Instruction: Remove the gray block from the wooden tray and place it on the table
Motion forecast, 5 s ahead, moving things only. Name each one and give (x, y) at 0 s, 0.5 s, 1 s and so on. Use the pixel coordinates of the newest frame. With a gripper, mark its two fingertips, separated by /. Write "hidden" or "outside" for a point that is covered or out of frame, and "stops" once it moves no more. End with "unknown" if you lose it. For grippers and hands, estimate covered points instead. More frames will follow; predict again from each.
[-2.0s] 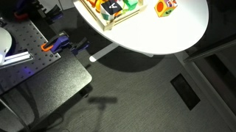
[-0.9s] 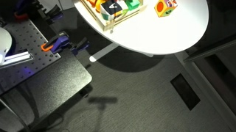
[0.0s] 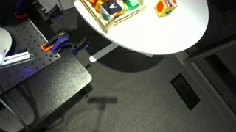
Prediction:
gray patterned soft block with letter A: (111, 10) (111, 10) (111, 10) (111, 10) (111, 10) (111, 10) (112, 11) (116, 12) (118, 11) (120, 9) (135, 7)
black robot gripper: outside outside outside outside outside outside (114, 9)/(93, 2) (113, 11)/(98, 1) outside outside outside

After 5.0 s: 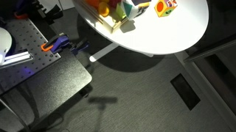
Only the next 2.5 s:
gray patterned soft block with letter A: (135, 7) (132, 16) (146, 46) (118, 84) hidden hidden

